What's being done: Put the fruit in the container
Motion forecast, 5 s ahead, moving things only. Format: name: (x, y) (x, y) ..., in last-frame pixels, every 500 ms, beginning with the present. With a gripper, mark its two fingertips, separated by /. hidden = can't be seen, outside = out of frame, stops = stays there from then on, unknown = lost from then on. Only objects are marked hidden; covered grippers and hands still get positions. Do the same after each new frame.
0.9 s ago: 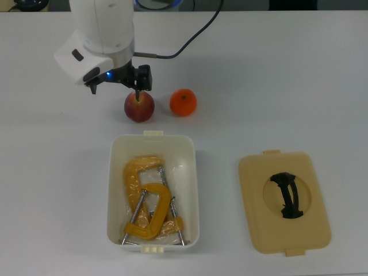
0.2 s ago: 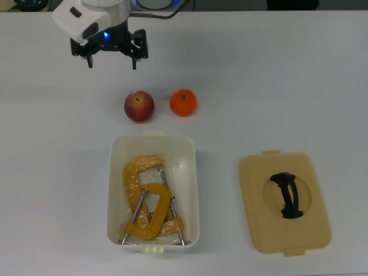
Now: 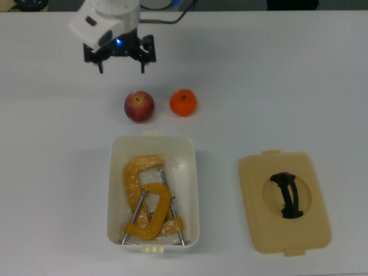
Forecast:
red apple: (139, 106) (139, 106) (139, 106) (140, 104) (144, 107) (143, 142) (134, 175) stops
gripper: (103, 70)/(140, 70) (120, 95)/(153, 92) (123, 106)/(153, 102) (125, 102)/(155, 99) (126, 104)/(162, 102) (126, 139)/(163, 140) (128, 101)/(167, 101) (155, 87)/(189, 81) (166, 87)/(197, 80) (167, 100)/(195, 91) (169, 102)/(192, 95)

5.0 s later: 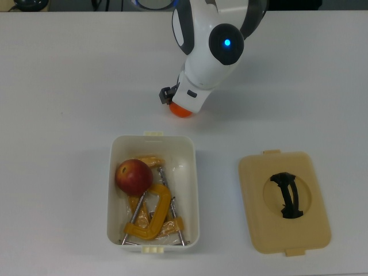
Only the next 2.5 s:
orange: (182, 103) (182, 107) (162, 119) (158, 148) (179, 171) (179, 171)
gripper: (169, 102)/(192, 95) (172, 103)/(197, 97) (144, 115)/(175, 112) (134, 136)/(170, 137) (117, 126)/(156, 128) (106, 81)/(146, 79)

